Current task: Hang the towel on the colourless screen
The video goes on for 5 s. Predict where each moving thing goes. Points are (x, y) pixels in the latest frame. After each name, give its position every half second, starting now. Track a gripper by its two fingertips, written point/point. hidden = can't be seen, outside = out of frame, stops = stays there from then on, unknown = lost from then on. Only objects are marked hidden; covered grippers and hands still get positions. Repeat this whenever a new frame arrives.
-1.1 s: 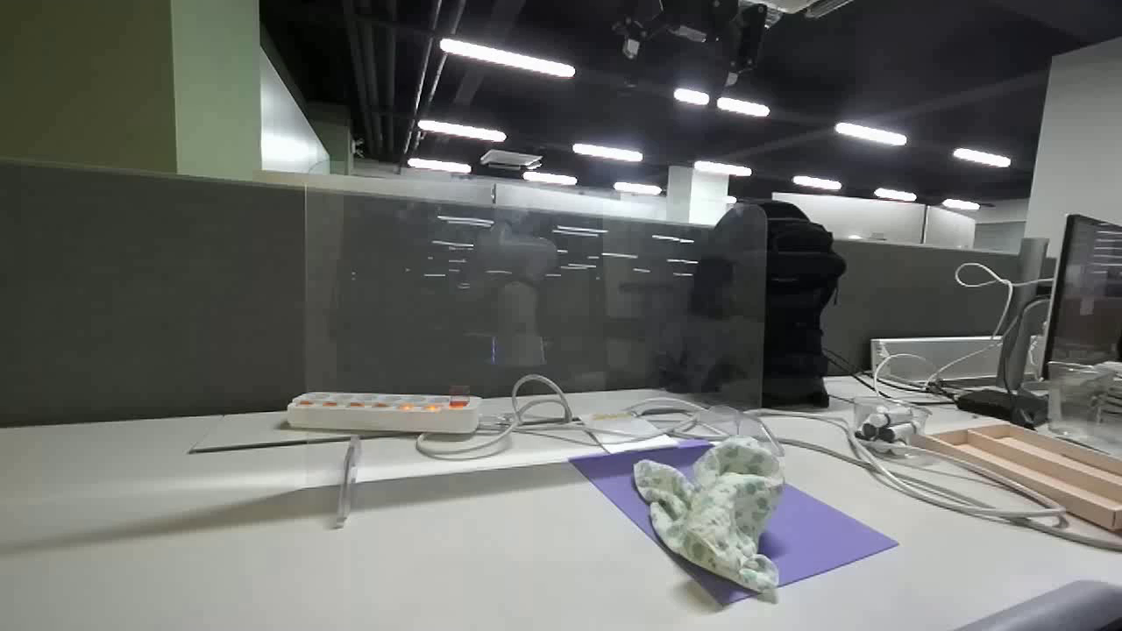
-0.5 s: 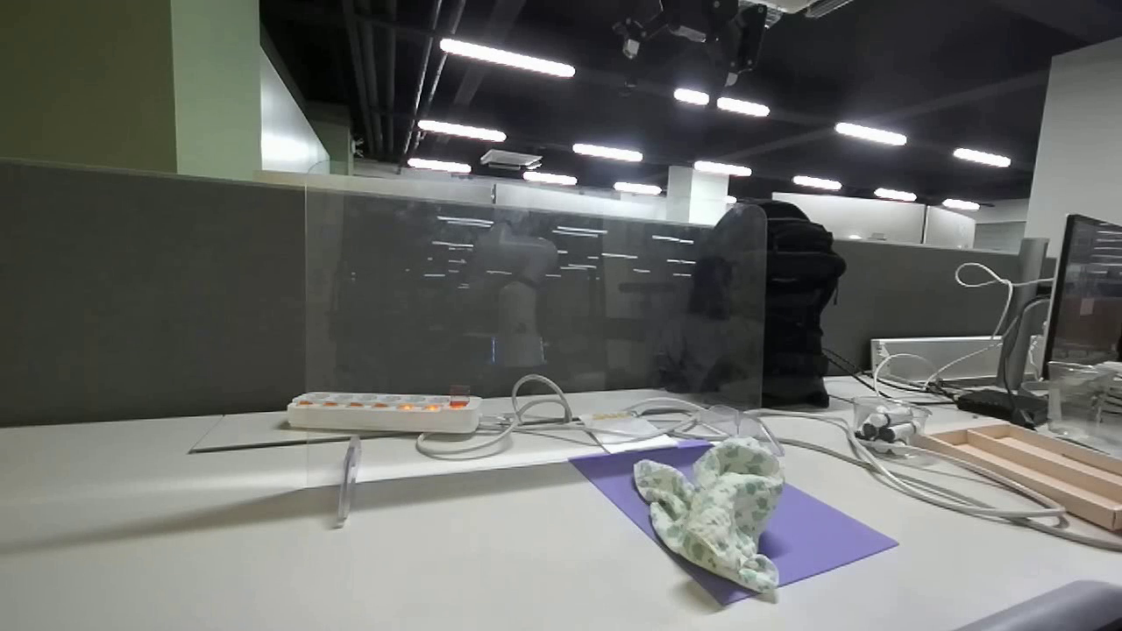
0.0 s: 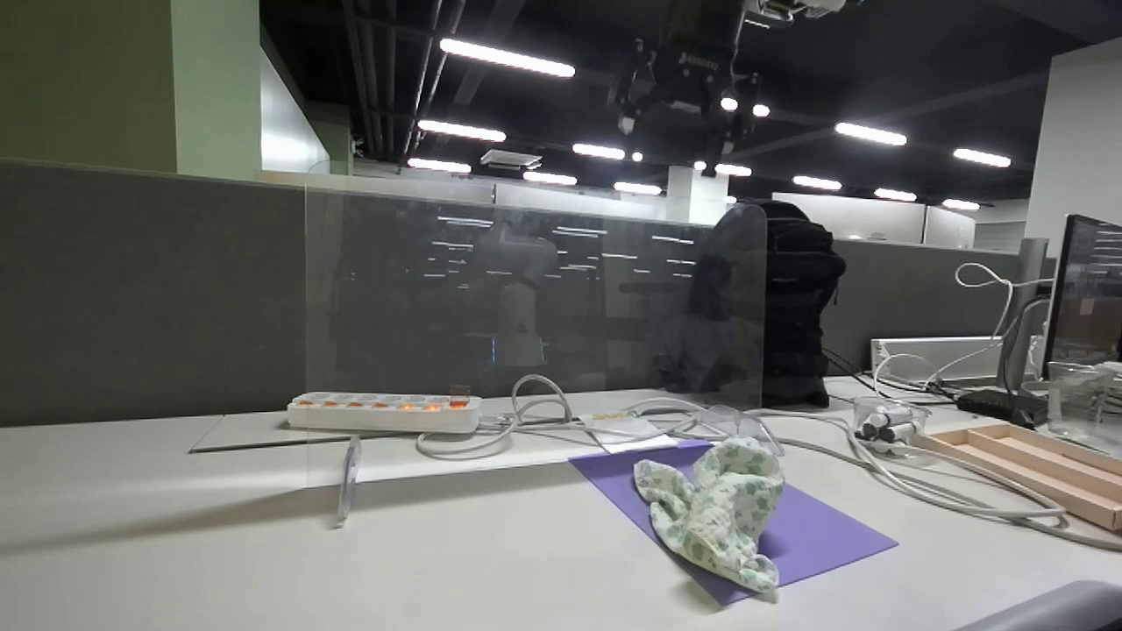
green patterned towel: (715, 514) (715, 514) (715, 514) (715, 514) (715, 514) (715, 514) (709, 475) (702, 426) (681, 369) (657, 312) (607, 248)
black two-finger gripper: (626, 153)/(710, 174) (681, 287)/(774, 299) (712, 339)/(809, 351) (722, 387)/(810, 393) (733, 441)/(802, 442) (733, 466)/(779, 465) (721, 414)/(748, 413) (706, 343)/(714, 341) (683, 288)/(691, 287) (657, 234)/(666, 233) (610, 173)/(620, 171)

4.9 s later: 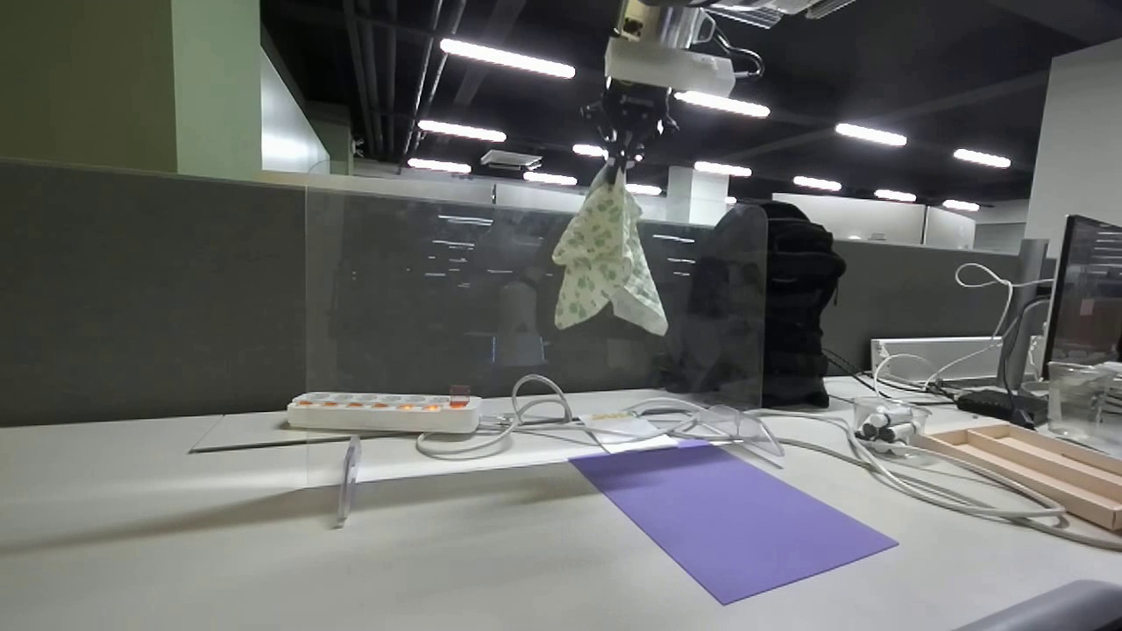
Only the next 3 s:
green patterned towel: (607, 259) (609, 181) (621, 167) (629, 195) (638, 229) stops
black two-finger gripper: (610, 182)/(621, 181) (609, 116)/(618, 115) (617, 100)/(626, 98) (623, 129)/(631, 128) (629, 169)/(638, 167) (633, 178)/(641, 177) (635, 184)/(643, 182)

